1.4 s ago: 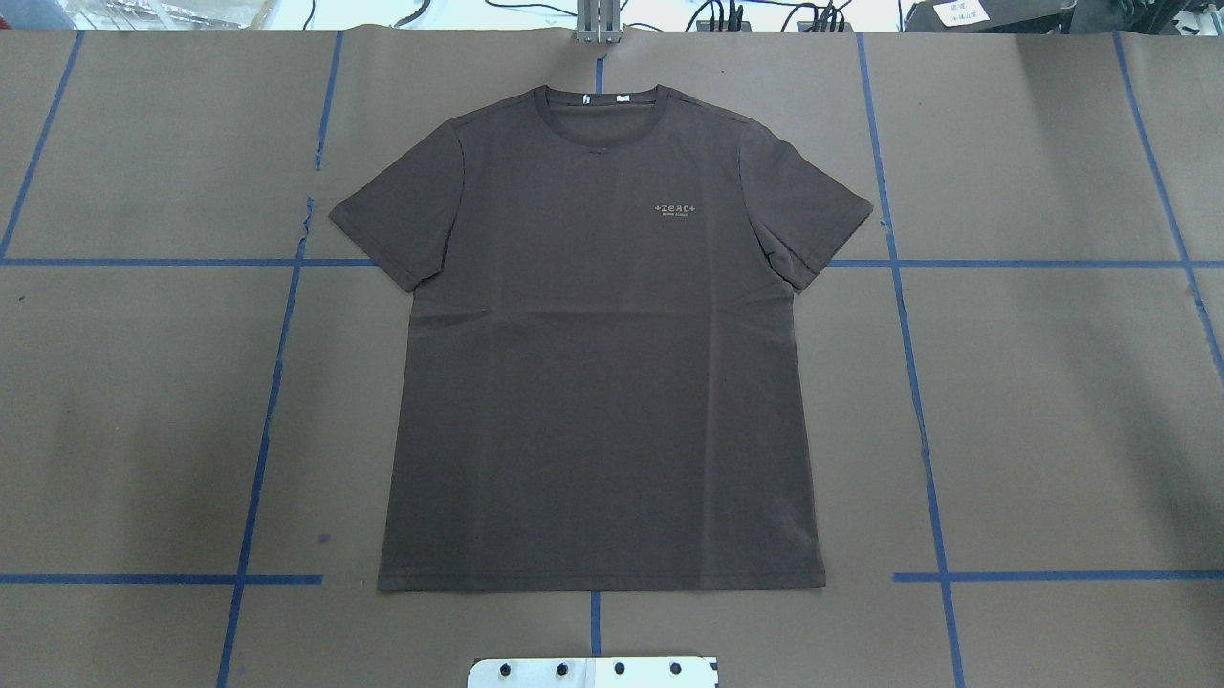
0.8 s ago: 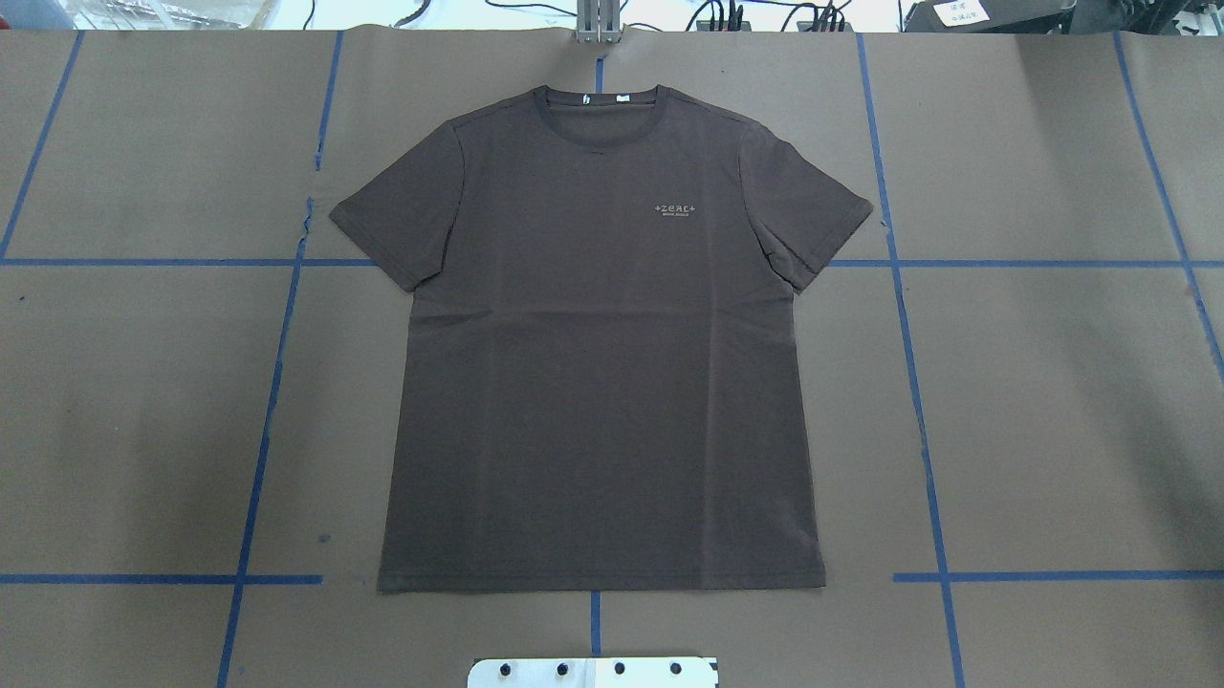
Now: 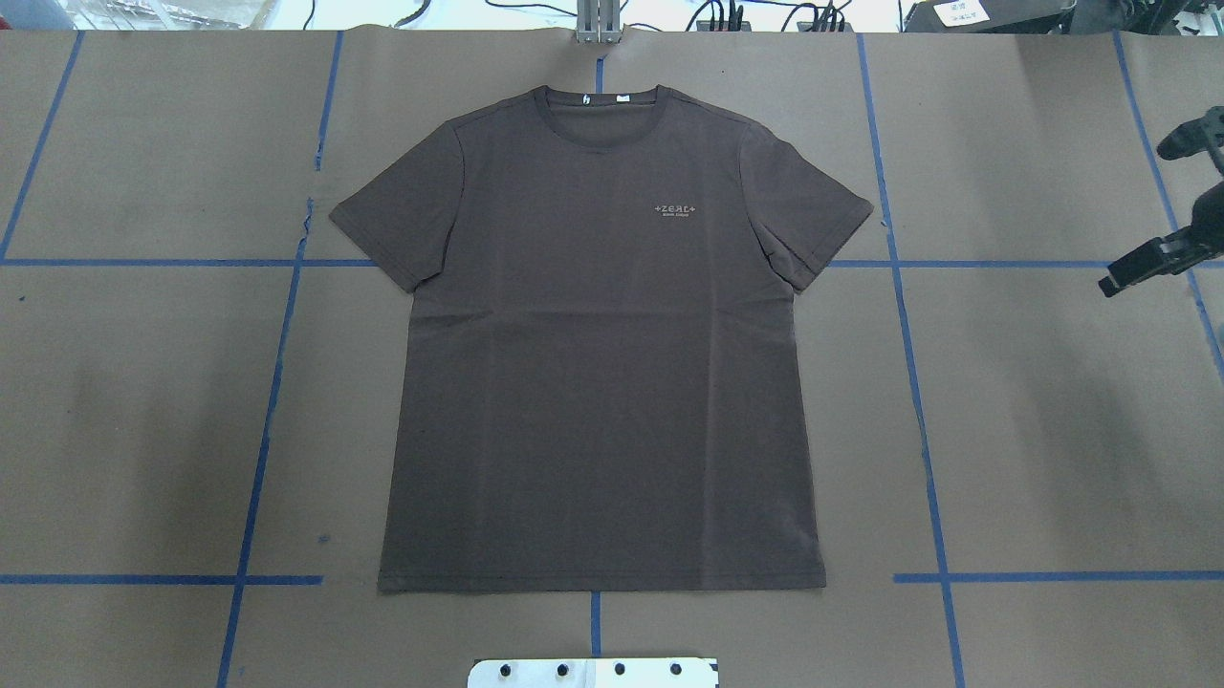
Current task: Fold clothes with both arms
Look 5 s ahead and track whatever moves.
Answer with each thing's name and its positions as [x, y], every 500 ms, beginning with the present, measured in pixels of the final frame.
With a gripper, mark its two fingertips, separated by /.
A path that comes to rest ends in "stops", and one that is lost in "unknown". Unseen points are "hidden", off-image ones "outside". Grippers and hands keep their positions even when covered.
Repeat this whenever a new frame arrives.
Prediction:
robot's left gripper: outside outside outside outside outside outside outside outside [136, 198]/[198, 195] [265, 200]/[327, 184] [313, 206]/[371, 195]
robot's right gripper: [1104, 287]/[1166, 267] [891, 227]/[953, 222] [849, 198]/[904, 204] [846, 199]/[891, 206] [854, 206]/[874, 209] [832, 192]/[834, 192] [716, 189]/[717, 190] [667, 183]/[697, 193] [676, 170]/[739, 192] [711, 174]/[774, 196] [721, 174]/[783, 195]

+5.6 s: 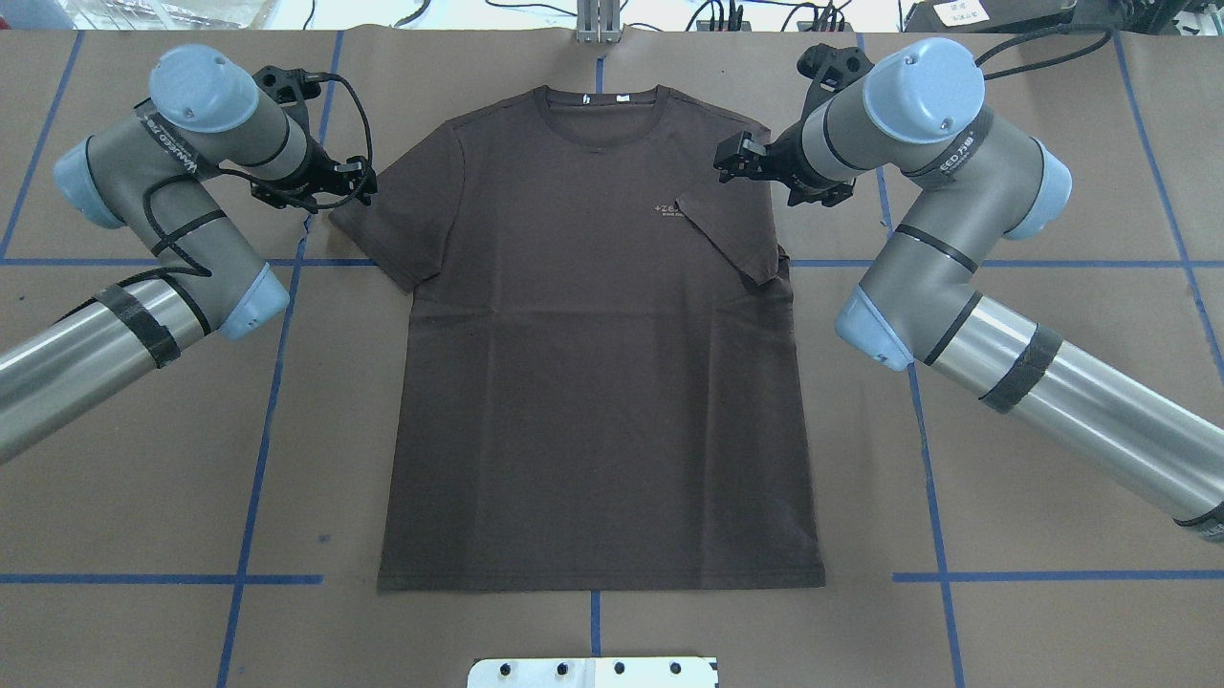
robot's left gripper: [317, 208]/[367, 201] [325, 213]/[361, 208] [361, 202]/[362, 202] [430, 173]/[432, 172] [467, 177]/[469, 177] [489, 192]/[510, 189] [472, 193]/[534, 178] [433, 224]/[495, 205] [419, 236]/[479, 219] stops
robot's right gripper: [725, 177]/[787, 198] [725, 179]/[787, 200] [726, 184]/[788, 204] [729, 187]/[791, 207] [731, 192]/[793, 212] [731, 195]/[792, 215] [725, 200]/[787, 222] [734, 323]/[797, 350] [710, 464]/[774, 498] [749, 495]/[808, 531] [781, 537]/[832, 566]

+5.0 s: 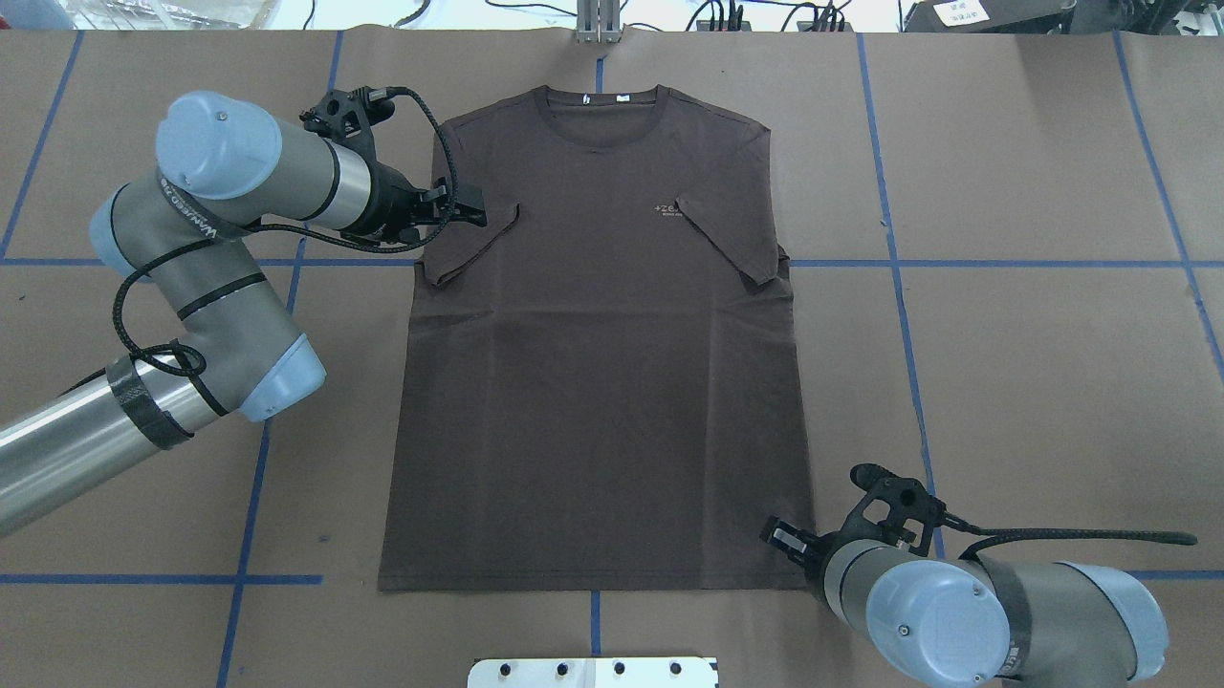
robot's left gripper: [421, 238]/[482, 220] [420, 238]/[481, 221] [419, 239]/[480, 221] [424, 239]/[485, 219] [417, 329]/[478, 305] [379, 467]/[442, 438] [366, 559]/[432, 526] [367, 573]/[425, 545] [386, 574]/[418, 559] [405, 575]/[408, 573] [388, 582]/[411, 572]
robot's right gripper: [781, 537]/[832, 566] [784, 567]/[833, 598] [800, 572]/[833, 593] [825, 580]/[826, 580] [809, 574]/[810, 575] [802, 570]/[803, 571] [803, 569]/[804, 570] [800, 569]/[801, 570] stops

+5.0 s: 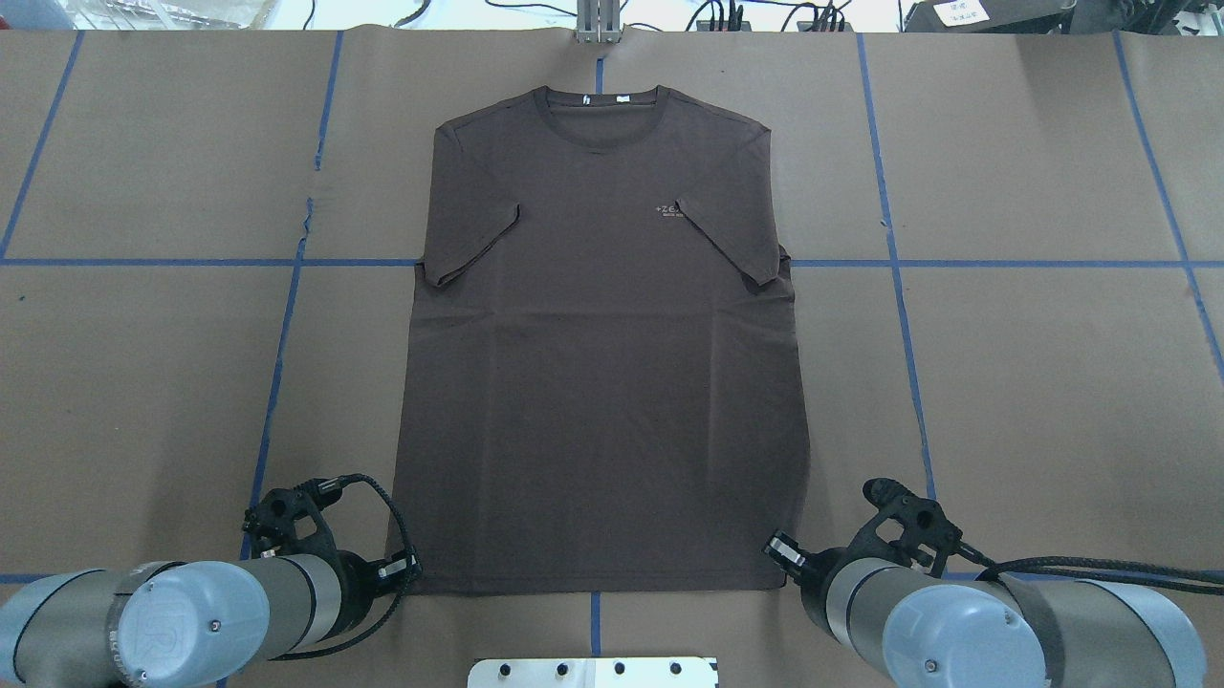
dark brown T-shirt: [602, 346] [602, 346] [602, 346] [602, 346] [602, 346] [602, 356] [602, 372] [602, 364] [602, 310] [602, 267] [600, 252]
robot's left gripper: [388, 582]/[411, 572] [380, 585]/[406, 573] [375, 589]/[402, 577] [377, 592]/[401, 581] [390, 588]/[391, 587] [403, 603]/[404, 603] [404, 618]/[405, 618] [404, 580]/[405, 580] [426, 374]/[427, 373] [413, 246]/[413, 245] [408, 187]/[408, 187]
robot's right gripper: [793, 564]/[794, 565] [794, 563]/[795, 564] [795, 563]/[796, 564] [797, 563]/[798, 564] [797, 563]/[798, 564] [800, 557]/[801, 558] [831, 582]/[832, 582] [831, 543]/[832, 544] [793, 376]/[794, 376] [813, 238]/[814, 239] [789, 182]/[790, 183]

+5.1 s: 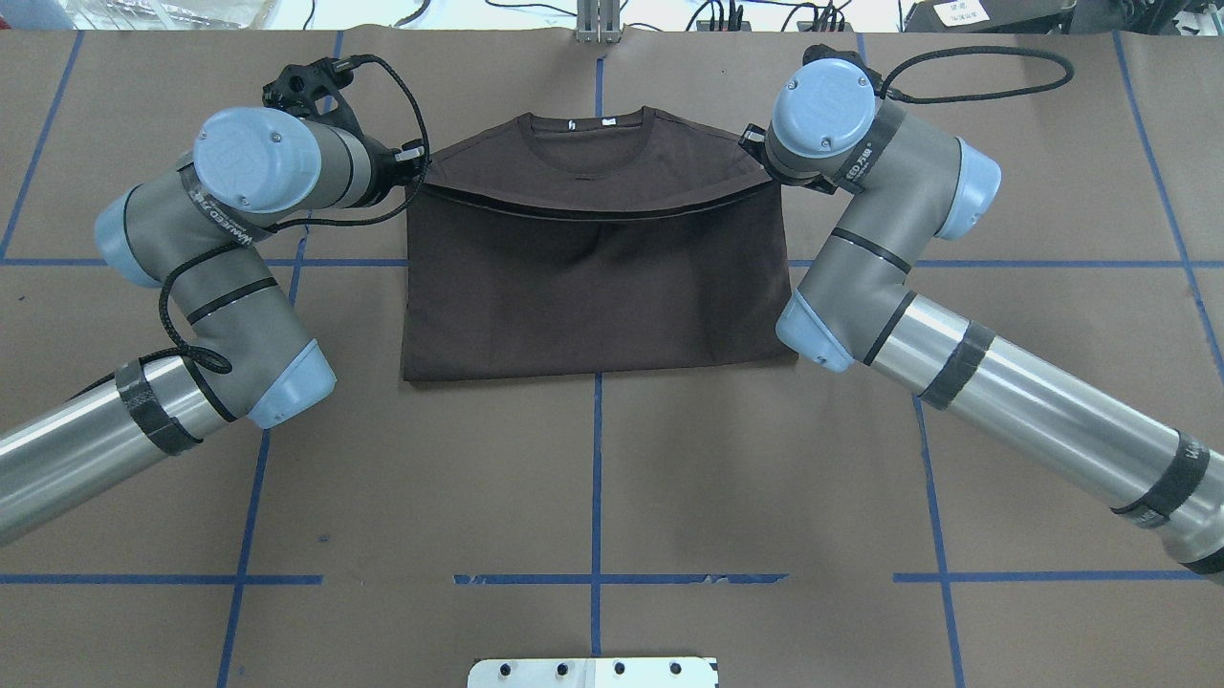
dark brown T-shirt: [599, 248] [599, 244] [599, 243] [599, 243] [599, 243] [599, 243] [599, 243] [599, 243] [599, 243] [599, 243] [635, 323]
robot's left gripper: [405, 178]/[406, 177] [395, 168]/[396, 168] [402, 165]/[404, 164] [397, 168]/[422, 157] [404, 164]/[428, 152] [404, 167]/[427, 155] [405, 169]/[428, 157] [405, 170]/[428, 158] [405, 171]/[428, 159] [403, 172]/[426, 160] [411, 165]/[434, 153]
robot's right gripper: [783, 172]/[784, 173] [783, 154]/[784, 154] [778, 159]/[779, 159] [757, 151]/[775, 161] [765, 223]/[800, 243] [763, 299]/[801, 325] [772, 313]/[811, 339] [781, 330]/[804, 346] [781, 333]/[799, 345] [788, 338]/[789, 338] [798, 406]/[799, 407]

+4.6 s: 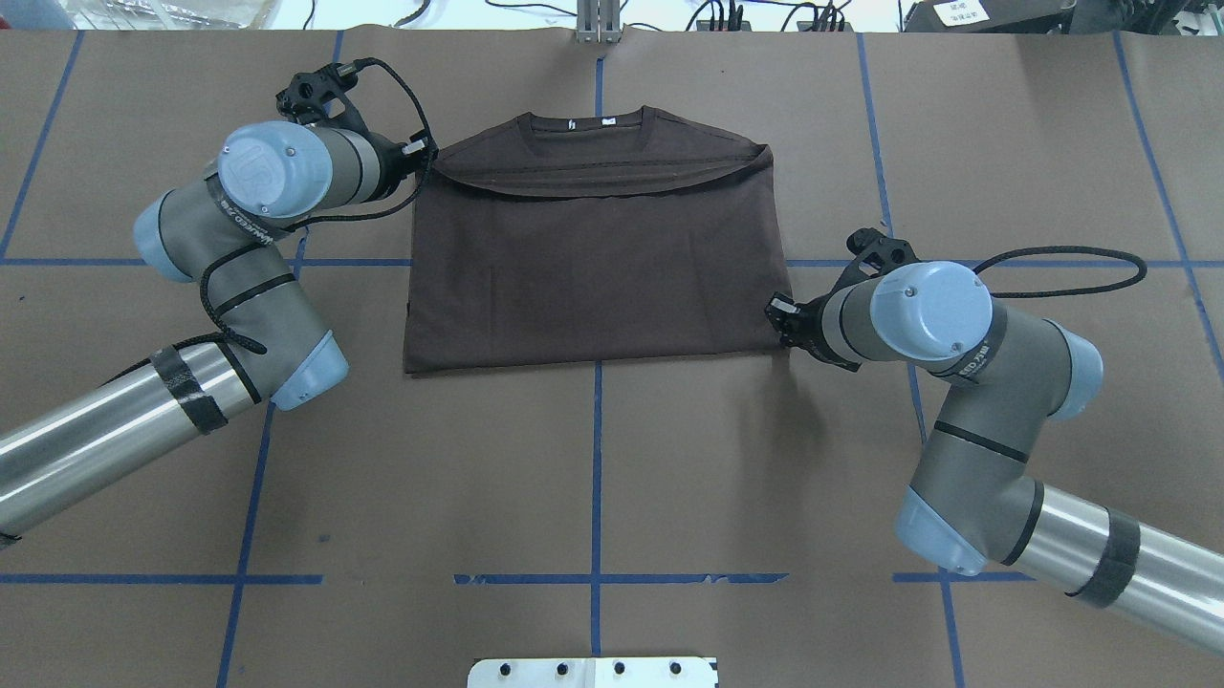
dark brown T-shirt: [599, 243] [643, 339] [685, 431] [686, 439] [688, 448] [688, 455] [688, 455] [688, 455] [659, 434] [606, 376] [574, 316]
robot's left gripper: [404, 171]/[426, 160] [414, 163]/[436, 151] [453, 177]/[477, 161] [456, 259]/[493, 232] [419, 398]/[481, 365] [423, 431]/[474, 407] [429, 437]/[467, 420] [457, 429]/[462, 427] [439, 387]/[441, 385] [444, 204]/[447, 203] [469, 129]/[482, 123]
robot's right gripper: [789, 338]/[790, 339] [795, 436]/[796, 436] [800, 646]/[801, 647] [787, 623]/[830, 649] [799, 449]/[863, 500] [789, 411]/[852, 458] [787, 412]/[850, 459] [787, 411]/[850, 458] [786, 411]/[848, 458] [771, 407]/[833, 454] [733, 403]/[796, 449]

